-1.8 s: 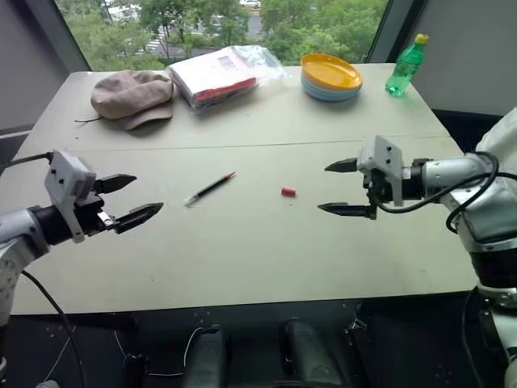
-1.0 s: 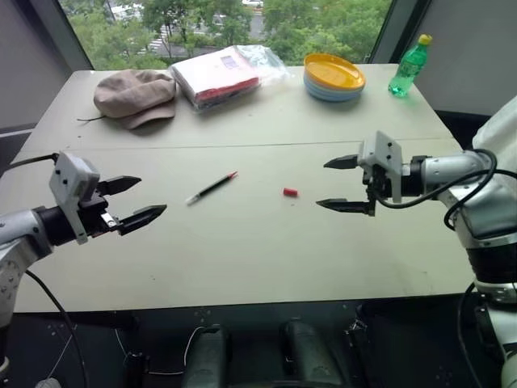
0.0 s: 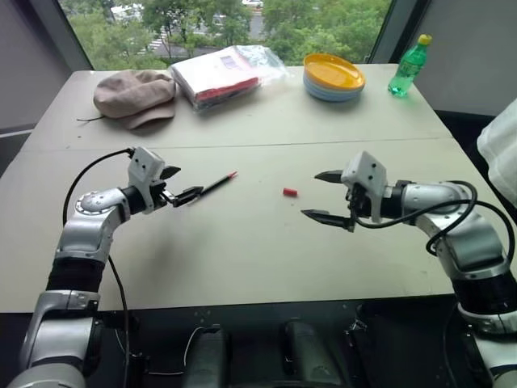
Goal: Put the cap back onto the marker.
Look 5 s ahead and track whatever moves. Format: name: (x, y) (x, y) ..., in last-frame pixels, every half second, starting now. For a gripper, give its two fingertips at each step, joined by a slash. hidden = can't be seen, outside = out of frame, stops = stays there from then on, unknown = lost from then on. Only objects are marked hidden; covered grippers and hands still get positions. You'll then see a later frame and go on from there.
black marker with red tip: (212, 188) (212, 188) (213, 188) (215, 188) (207, 188) (200, 192) (198, 196) (199, 199) (205, 197) (214, 199) (223, 201)
red marker cap: (290, 192) (290, 192) (290, 192) (290, 192) (290, 192) (290, 192) (290, 192) (287, 193) (282, 194) (276, 191) (269, 189)
left gripper: (182, 168)/(204, 188) (199, 172)/(217, 194) (211, 180)/(222, 196) (215, 185)/(220, 192) (208, 187)/(210, 192) (201, 190)/(203, 195) (199, 194)/(202, 199) (200, 197)/(203, 202) (206, 194)/(208, 199) (216, 196)/(218, 202) (224, 198)/(226, 204)
right gripper: (313, 177)/(301, 211) (321, 182)/(304, 215) (325, 182)/(306, 214) (326, 181)/(307, 213) (316, 181)/(299, 208) (302, 179)/(288, 203) (293, 179)/(281, 202) (288, 185)/(281, 201) (283, 190)/(281, 197) (276, 188)/(274, 194) (269, 185)/(268, 192)

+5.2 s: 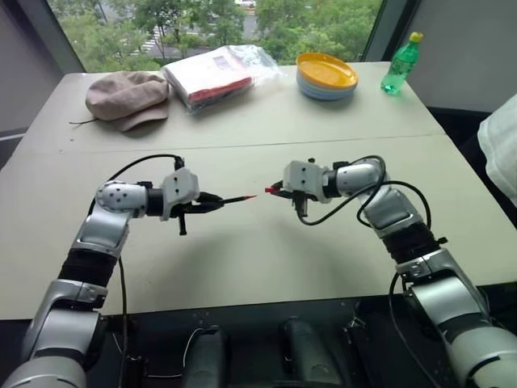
black marker with red tip: (222, 201) (221, 202) (225, 202) (225, 202) (227, 204) (224, 209) (225, 208) (222, 205) (221, 205) (213, 201) (192, 194)
red marker cap: (271, 190) (269, 192) (265, 195) (263, 196) (258, 199) (255, 204) (255, 205) (253, 201) (252, 201) (242, 193) (216, 175)
left gripper: (223, 199)/(225, 205) (222, 200)/(224, 205) (225, 200)/(226, 205) (226, 200)/(228, 205) (228, 200)/(229, 207) (225, 205)/(226, 212) (225, 205)/(226, 212) (224, 202)/(225, 208) (223, 203)/(225, 209) (215, 199)/(217, 205) (194, 192)/(197, 197)
right gripper: (271, 187)/(270, 193) (268, 189)/(268, 195) (264, 192)/(264, 198) (262, 192)/(262, 199) (259, 196)/(259, 202) (256, 200)/(257, 207) (257, 201)/(258, 208) (254, 197)/(255, 204) (252, 198)/(253, 205) (256, 193)/(256, 206) (265, 182)/(264, 213)

